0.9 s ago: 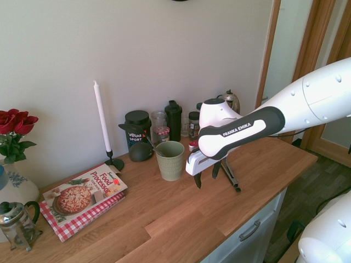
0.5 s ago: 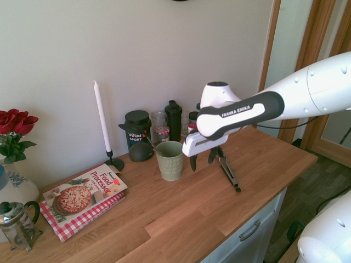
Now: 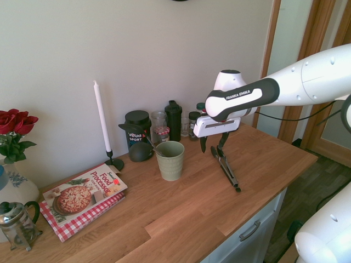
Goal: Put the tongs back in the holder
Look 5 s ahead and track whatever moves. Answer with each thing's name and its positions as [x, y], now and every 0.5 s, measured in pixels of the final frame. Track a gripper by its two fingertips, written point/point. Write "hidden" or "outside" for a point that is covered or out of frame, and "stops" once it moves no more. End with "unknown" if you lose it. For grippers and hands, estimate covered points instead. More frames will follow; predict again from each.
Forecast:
black and steel tongs: [225, 167] [225, 167] [225, 167] [225, 167] [224, 168] [221, 165] [209, 136] [176, 101] [165, 112] [170, 133] [170, 137]
robot gripper: [203, 152]/[219, 149] [207, 161]/[222, 157] [206, 162]/[221, 158] [207, 163]/[218, 160] [211, 163]/[215, 162] [211, 159]/[214, 158] [206, 127]/[209, 127] [173, 91]/[177, 89] [160, 102]/[164, 100] [165, 120]/[169, 118] [165, 125]/[177, 121]

